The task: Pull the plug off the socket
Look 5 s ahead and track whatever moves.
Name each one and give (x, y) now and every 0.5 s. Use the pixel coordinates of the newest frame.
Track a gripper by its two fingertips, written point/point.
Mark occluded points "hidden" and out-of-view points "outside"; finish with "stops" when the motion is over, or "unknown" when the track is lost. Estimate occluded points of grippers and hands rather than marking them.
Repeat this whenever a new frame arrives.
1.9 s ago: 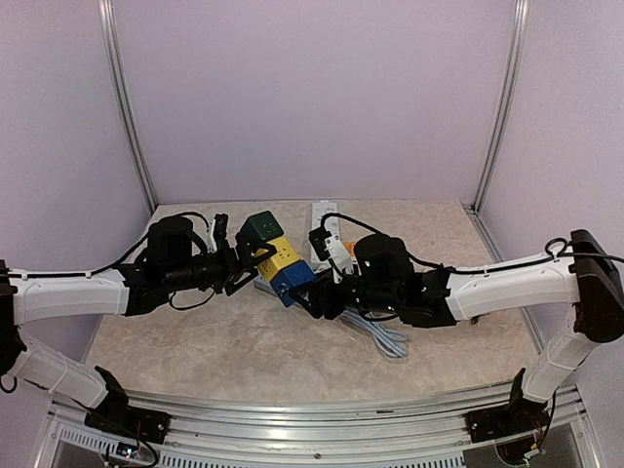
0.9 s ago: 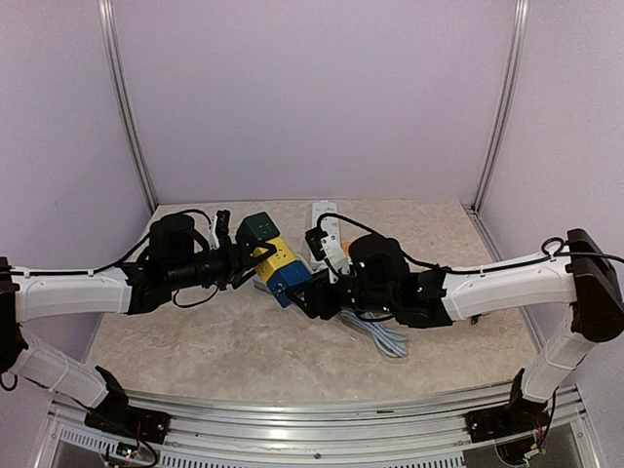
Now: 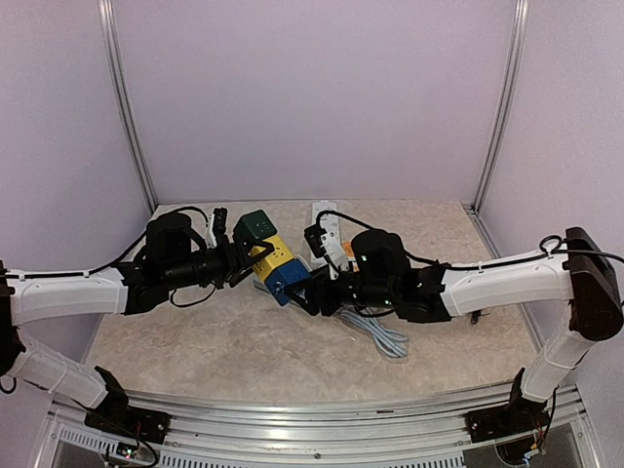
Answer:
dark green cube adapter: (255, 228) (255, 228) (255, 229) (253, 230) (251, 230) (250, 229) (247, 229) (243, 230) stops
yellow cube adapter: (271, 257) (269, 257) (269, 258) (268, 259) (267, 259) (264, 259) (261, 258) (258, 259) stops
blue cube adapter: (288, 282) (285, 283) (285, 284) (284, 284) (282, 285) stops
robot's left gripper: (261, 261)/(272, 248) (260, 263)/(270, 249) (259, 260)/(269, 246) (257, 262)/(267, 249) (257, 264)/(266, 251) (254, 263)/(263, 249) (252, 261)/(260, 248) (249, 262)/(257, 249) stops
robot's right gripper: (284, 291)/(302, 280) (280, 296)/(301, 284) (277, 294)/(299, 282) (278, 296)/(297, 284) (278, 298)/(298, 286) (272, 297)/(296, 286) (271, 298)/(292, 284) (269, 299)/(289, 284) (267, 297)/(289, 284) (267, 299)/(288, 286) (272, 301)/(291, 284)

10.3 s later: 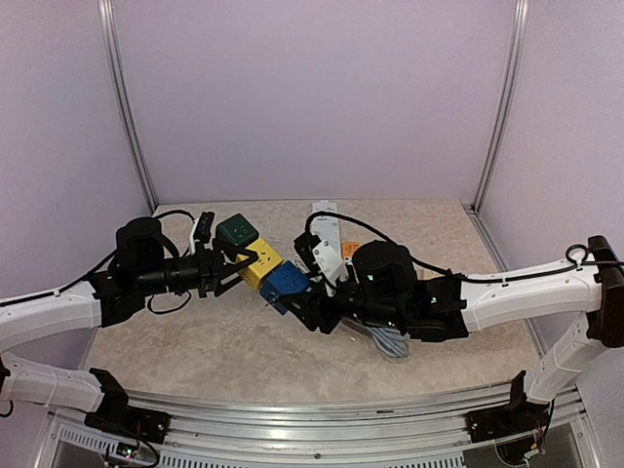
dark green cube adapter: (237, 234) (213, 225) (213, 229) (213, 232) (213, 232) (213, 233) (221, 235) (245, 237) (269, 235) (276, 235) (278, 238)
yellow cube adapter: (259, 262) (235, 249) (235, 252) (235, 255) (235, 256) (236, 256) (242, 260) (264, 265) (288, 264) (296, 264) (297, 267)
blue cube adapter: (285, 287) (317, 279) (368, 282) (421, 294) (438, 302) (449, 304) (452, 304) (452, 304) hidden hidden hidden
robot's left gripper: (247, 268)/(253, 254) (224, 256)/(234, 242) (224, 260)/(234, 246) (224, 262)/(234, 248) (224, 262)/(234, 248) (225, 263)/(235, 249) (226, 264)/(236, 250) (255, 269)/(265, 258) (278, 269)/(289, 260) (283, 268)/(293, 261) (283, 268)/(295, 259)
robot's right gripper: (283, 299)/(302, 280) (311, 288)/(333, 276) (351, 272)/(375, 264) (414, 300)/(437, 297) (438, 302)/(460, 301) (442, 302)/(464, 303) (437, 289)/(469, 291) (365, 281)/(391, 263) (292, 298)/(321, 269) (277, 286)/(308, 260) (284, 281)/(305, 263)

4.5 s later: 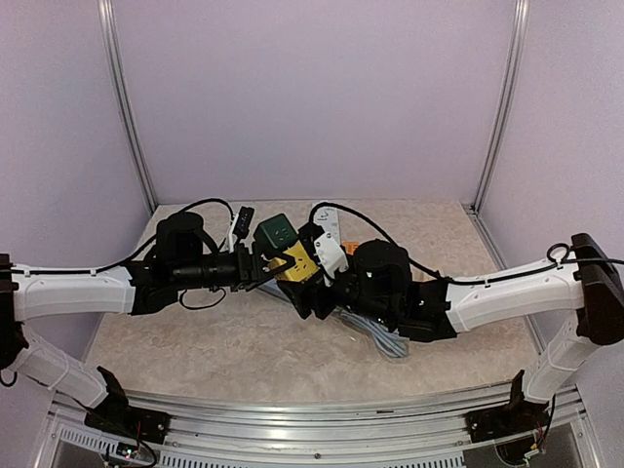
dark green cube adapter: (276, 235) (278, 238) (281, 246) (281, 250) (282, 252) (281, 255) (278, 254) stops
yellow cube adapter: (296, 264) (297, 267) (300, 274) (302, 277) (302, 279) (302, 281) (301, 281) (295, 278) (292, 279) (297, 283) (297, 280)
robot's left gripper: (283, 269)/(293, 261) (282, 268)/(296, 258) (260, 247)/(275, 231) (262, 247)/(272, 235) (265, 252)/(275, 240) (266, 250)/(275, 240) (265, 254)/(273, 244) (258, 246)/(267, 236) (256, 250)/(265, 240) (255, 253)/(266, 239) (262, 256)/(277, 240)
robot's right gripper: (278, 285)/(308, 260) (284, 281)/(306, 263) (293, 292)/(314, 272) (292, 295)/(312, 275) (292, 297)/(312, 277) (292, 298)/(312, 278) (293, 301)/(312, 279) (284, 290)/(307, 273) (284, 298)/(304, 278) stops

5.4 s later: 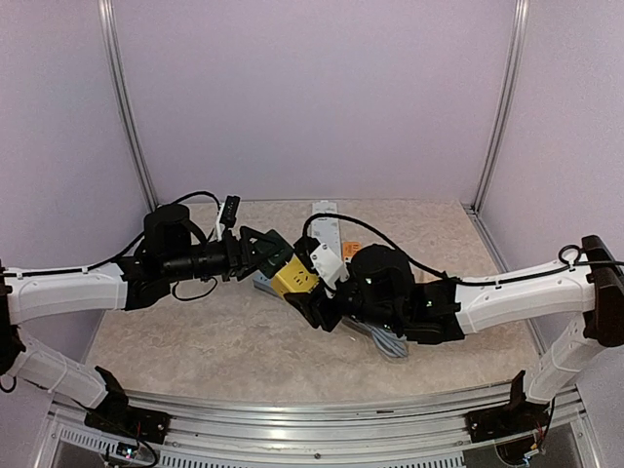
dark green cube adapter: (271, 254) (272, 255) (271, 259) (262, 255) (262, 259) (263, 258) (250, 249) (242, 250) (241, 255) (240, 261) (210, 274)
yellow cube adapter: (294, 279) (295, 281) (295, 284) (285, 283) (287, 287) (288, 285) (290, 282) (335, 269) (388, 260) (408, 286) (413, 295)
robot's left gripper: (271, 255)/(282, 244) (273, 256)/(281, 246) (273, 260)/(281, 250) (262, 256)/(270, 245) (262, 260)/(269, 250) (261, 258)/(269, 249) (243, 246)/(253, 235) (241, 250)/(251, 239) (239, 255)/(250, 245) (239, 260)/(249, 249) (207, 274)/(221, 261)
robot's right gripper: (285, 297)/(305, 276) (287, 299)/(307, 278) (290, 302)/(308, 280) (279, 298)/(301, 277) (279, 306)/(298, 282) (281, 303)/(300, 279) (281, 295)/(303, 275) (297, 293)/(319, 273) (390, 276)/(414, 269) (403, 300)/(425, 294) (399, 299)/(430, 292)

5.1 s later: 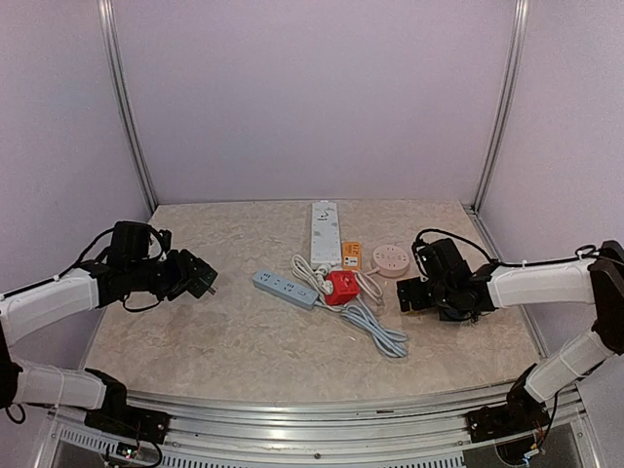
dark green cube adapter: (199, 278) (188, 296) (184, 309) stops
robot's left gripper: (193, 281)/(208, 268) (173, 311)/(190, 298) (171, 319)/(197, 301) (163, 295)/(190, 276) (190, 263)/(216, 252) (243, 273)/(267, 262) (249, 274)/(273, 260) stops
robot's right gripper: (399, 293)/(433, 286) (405, 269)/(440, 264) (411, 266)/(446, 263) (417, 257)/(454, 254) (387, 262)/(416, 254) (335, 283)/(360, 275) (327, 278)/(351, 274) (327, 279)/(354, 276) (329, 280)/(357, 278) (324, 277)/(345, 274) (319, 280)/(340, 275)

